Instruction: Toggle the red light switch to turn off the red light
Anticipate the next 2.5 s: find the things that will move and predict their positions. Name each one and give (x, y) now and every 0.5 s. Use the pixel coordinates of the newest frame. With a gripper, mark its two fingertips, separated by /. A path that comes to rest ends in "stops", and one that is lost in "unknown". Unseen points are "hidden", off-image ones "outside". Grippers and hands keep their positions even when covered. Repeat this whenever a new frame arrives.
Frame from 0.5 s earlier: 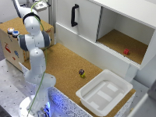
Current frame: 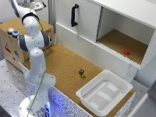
gripper: (31, 16)/(23, 18) (21, 16)/(13, 18) (16, 16)/(7, 18) (14, 17)/(6, 20) (11, 19)/(8, 20) (9, 20)/(9, 20)

